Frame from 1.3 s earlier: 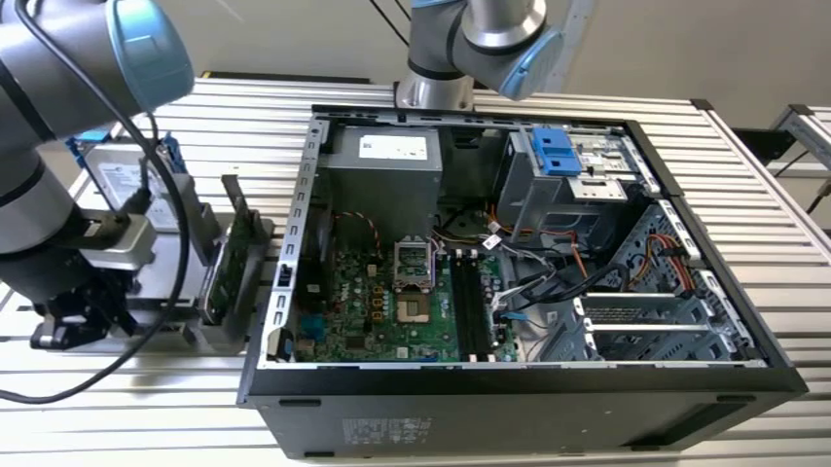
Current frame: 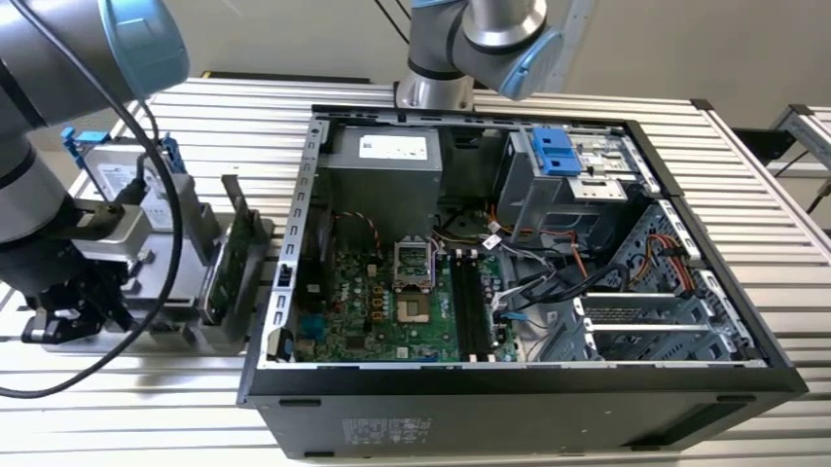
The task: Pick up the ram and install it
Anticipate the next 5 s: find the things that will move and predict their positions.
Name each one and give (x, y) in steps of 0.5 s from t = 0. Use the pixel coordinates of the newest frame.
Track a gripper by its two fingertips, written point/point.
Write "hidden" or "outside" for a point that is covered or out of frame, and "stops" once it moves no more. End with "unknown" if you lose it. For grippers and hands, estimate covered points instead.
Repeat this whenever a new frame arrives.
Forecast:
RAM stick: (110, 322) (110, 321) (109, 320) (109, 320) (107, 318) (104, 316) (101, 314) (99, 312) (96, 310) stops
gripper: (120, 328)/(120, 328) (119, 327)/(119, 327) (119, 327)/(119, 327) (119, 327)/(119, 327) (118, 325)/(118, 325) (116, 323)/(116, 323) (113, 320)/(113, 320) (111, 317)/(111, 317) (108, 314)/(108, 314) (105, 311)/(105, 311) (102, 308)/(102, 308)

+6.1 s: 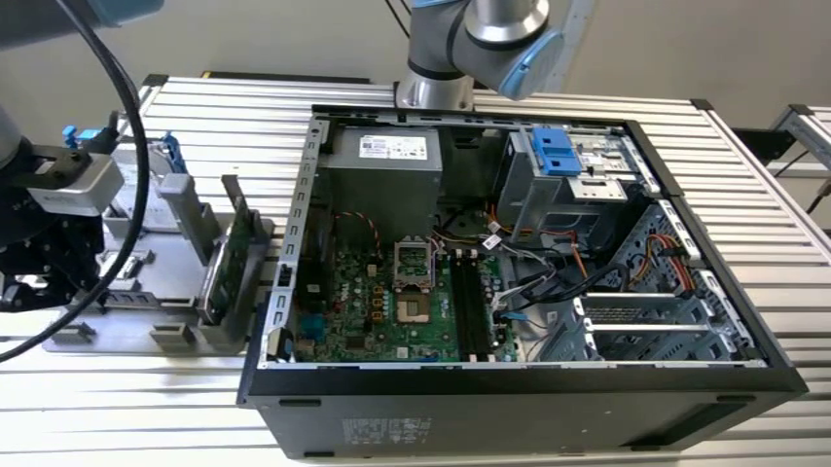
RAM stick: (87, 300) (85, 297) (83, 295) (81, 292) (78, 290) (76, 287) (75, 284) (73, 282) (71, 279) stops
gripper: (96, 302)/(96, 302) (94, 299)/(94, 299) (91, 296)/(91, 296) (89, 294)/(89, 294) (86, 291)/(86, 291) (84, 289)/(84, 289) (82, 287)/(82, 287) (80, 284)/(80, 284) (78, 282)/(78, 282) stops

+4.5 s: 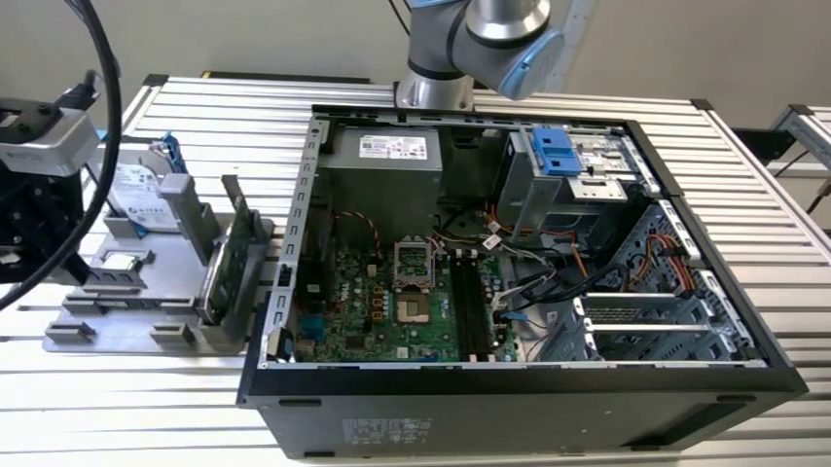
RAM stick: (69, 276) (67, 274) (64, 272) (62, 270) (60, 268) (59, 265) (57, 262) (55, 259) (53, 257) stops
gripper: (76, 280)/(76, 280) (74, 278)/(74, 278) (73, 276)/(73, 276) (71, 274)/(71, 274) (69, 272)/(69, 272) (66, 270)/(66, 270) (64, 267)/(64, 267) (62, 265)/(62, 265) (59, 262)/(59, 262) (57, 259)/(57, 259) (54, 257)/(54, 257)

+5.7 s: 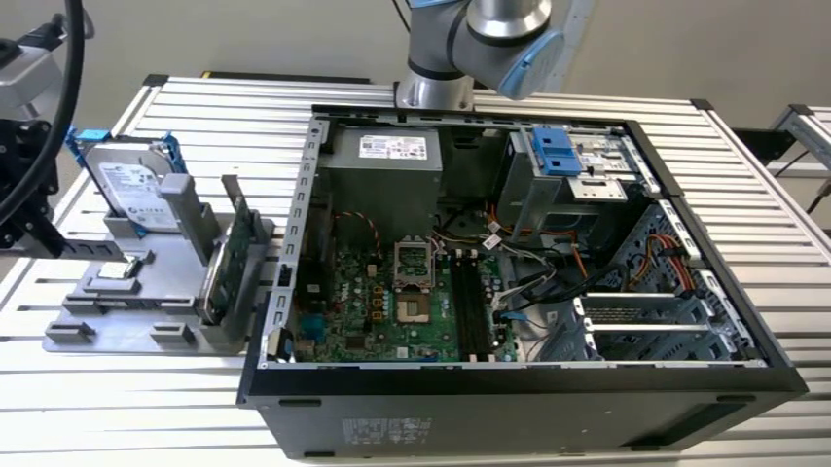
RAM stick: (47, 249) (44, 246) (42, 244) (40, 241) (37, 238) (35, 236) (34, 235) (32, 233) (30, 232) (27, 228) (24, 225)
gripper: (51, 253)/(51, 253) (48, 250)/(48, 250) (46, 248)/(46, 248) (43, 245)/(43, 245) (41, 242)/(41, 242) (40, 241)/(40, 241) (39, 241)/(39, 241) (37, 239)/(37, 239) (35, 236)/(35, 236) (32, 233)/(32, 233) (29, 230)/(29, 230)

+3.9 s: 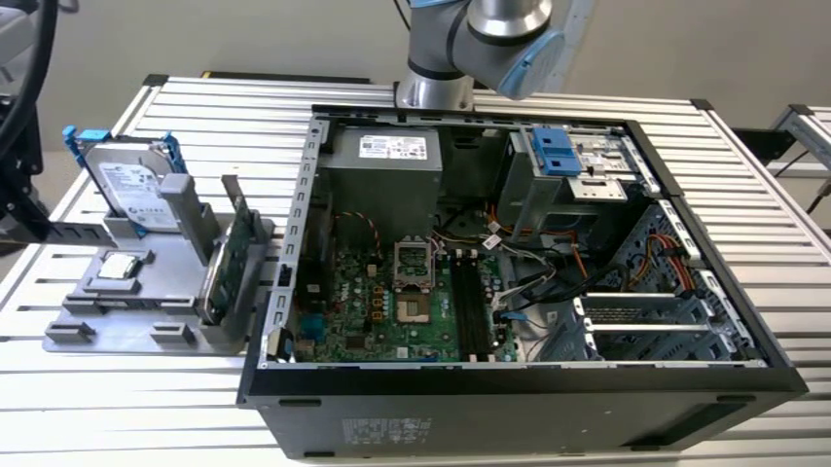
RAM stick: (31, 232) (28, 229) (24, 225) (21, 222) (15, 216) (10, 211) (5, 205) (4, 201) (3, 196) (2, 192) (1, 188)
gripper: (35, 237)/(35, 237) (33, 234)/(33, 234) (30, 230)/(30, 230) (26, 226)/(26, 226) (22, 222)/(22, 222) (16, 215)/(16, 215) (11, 210)/(11, 210) (6, 204)/(6, 204) (1, 200)/(1, 200) outside outside

